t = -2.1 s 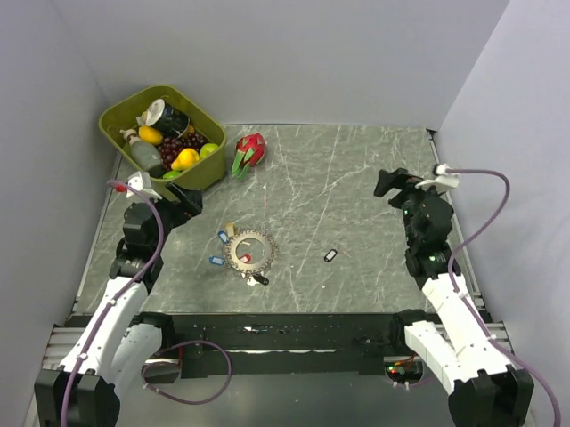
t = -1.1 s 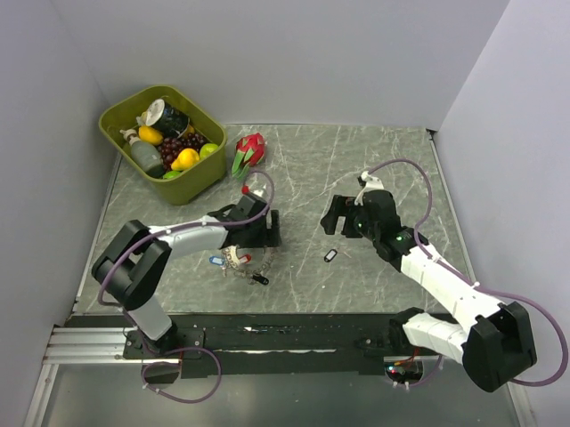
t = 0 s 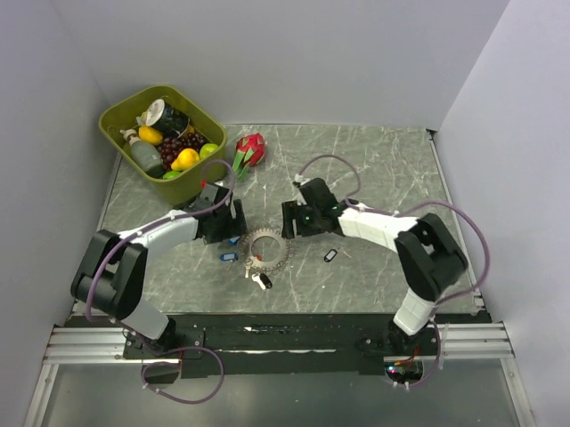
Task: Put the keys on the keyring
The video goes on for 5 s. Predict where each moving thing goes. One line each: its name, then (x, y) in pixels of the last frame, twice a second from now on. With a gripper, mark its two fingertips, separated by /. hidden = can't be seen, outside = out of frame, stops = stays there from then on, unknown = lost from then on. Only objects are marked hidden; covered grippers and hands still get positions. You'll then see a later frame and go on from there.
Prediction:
metal keyring disc with tagged keys: (265, 249) (262, 253) (260, 256) (261, 257) (262, 260) (263, 262) (266, 262) stops
robot's left gripper: (222, 239)/(246, 233) (233, 240)/(251, 235) (222, 234)/(245, 228) (232, 249)/(249, 244) (232, 239)/(252, 234) (226, 246)/(244, 242) (245, 251)/(251, 250) (246, 251)/(248, 251) (228, 242)/(248, 240) (249, 238)/(266, 238) (258, 246)/(273, 247)
robot's right gripper: (284, 235)/(303, 232) (279, 265)/(284, 264) (274, 250)/(292, 246) (275, 250)/(287, 248) (277, 260)/(288, 259) (276, 240)/(290, 237) (283, 254)/(287, 253) (290, 250)/(290, 250) (291, 238)/(303, 236) (298, 260)/(312, 258) (291, 267)/(301, 266)

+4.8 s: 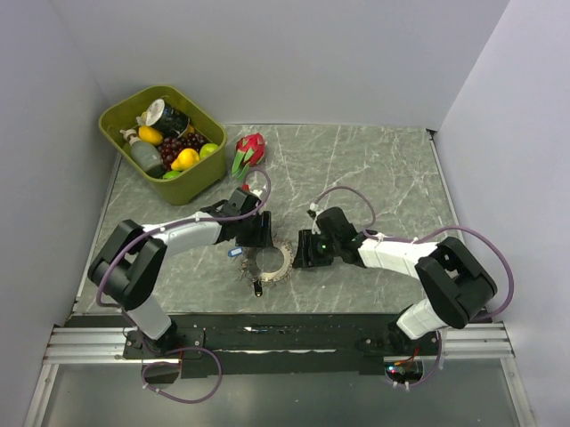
robot's left gripper: (256, 245)/(272, 246) (260, 251)/(274, 251) (262, 258)/(276, 258) (264, 254)/(278, 254) (262, 243)/(277, 244) (240, 215)/(265, 216) (224, 201)/(252, 201) (220, 199)/(248, 201) (221, 199)/(249, 202) (232, 204)/(259, 206) (237, 216)/(264, 216)
robot's right gripper: (293, 266)/(305, 264) (294, 259)/(294, 259) (293, 247)/(296, 247) (292, 246)/(305, 244) (296, 237)/(316, 233) (349, 205)/(379, 206) (374, 223)/(403, 225) (369, 211)/(398, 211) stops

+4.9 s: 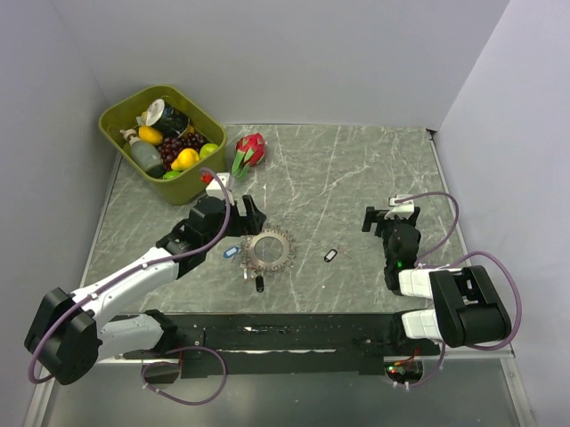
robot's left gripper: (237, 215)/(264, 216) (237, 218)/(264, 218) (238, 214)/(265, 214) (246, 198)/(271, 202) (250, 161)/(276, 166) (253, 163)/(279, 174) (266, 162)/(287, 175) (269, 154)/(285, 170) (254, 148)/(268, 169) (245, 150)/(264, 166) (248, 158)/(272, 168)

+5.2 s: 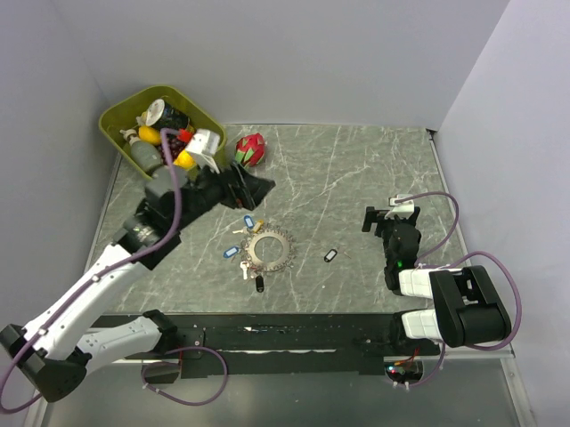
robot's left gripper: (248, 174)/(273, 181) (234, 208)/(261, 210) (232, 214)/(259, 215) (232, 229)/(257, 227) (236, 233)/(256, 230) (234, 244)/(248, 242) (241, 244)/(243, 244) (228, 239)/(248, 237) (243, 259)/(258, 259) (250, 262)/(260, 263) (254, 262)/(259, 263)
robot's right gripper: (370, 208)/(398, 208) (381, 192)/(410, 199) (367, 185)/(394, 193) (310, 217)/(337, 212) (287, 215)/(306, 210) (264, 237)/(275, 232) (259, 250)/(269, 246) (257, 255)/(266, 250) (263, 262)/(271, 257) (271, 262)/(279, 259) (272, 260)/(280, 257)

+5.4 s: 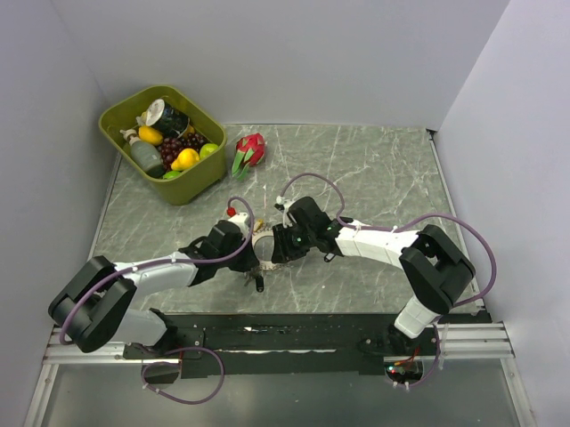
metal keyring disc with tagged keys: (268, 249) (268, 248) (270, 249) (270, 250) (270, 250) (270, 250) (270, 250) (273, 255) (283, 268) stops
robot's left gripper: (258, 262)/(258, 262) (260, 258)/(260, 258) (264, 260)/(264, 260) (249, 251)/(270, 256) (236, 252)/(251, 251) (225, 249)/(238, 245) (227, 245)/(237, 240) (247, 253)/(252, 251) (256, 266)/(262, 264) (237, 261)/(256, 257) (238, 250)/(257, 245)
robot's right gripper: (273, 260)/(280, 257) (273, 258)/(280, 255) (270, 256)/(279, 251) (270, 253)/(279, 249) (267, 253)/(275, 249) (273, 240)/(282, 238) (289, 235)/(299, 235) (290, 247)/(300, 247) (291, 232)/(304, 232) (276, 237)/(287, 236) (280, 245)/(288, 244)

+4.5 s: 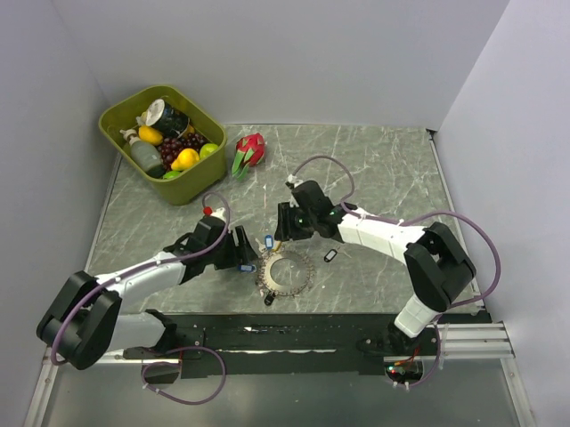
robot's left gripper: (237, 261)/(256, 257) (238, 250)/(257, 245) stops
robot's right gripper: (276, 238)/(287, 236) (280, 245)/(288, 244) (282, 247)/(290, 247) (285, 247)/(291, 247) (284, 241)/(290, 241) (282, 246)/(287, 246) (280, 246)/(286, 245) (282, 244)/(287, 243) (282, 244)/(287, 244) (283, 248)/(287, 248) (285, 247)/(285, 247)

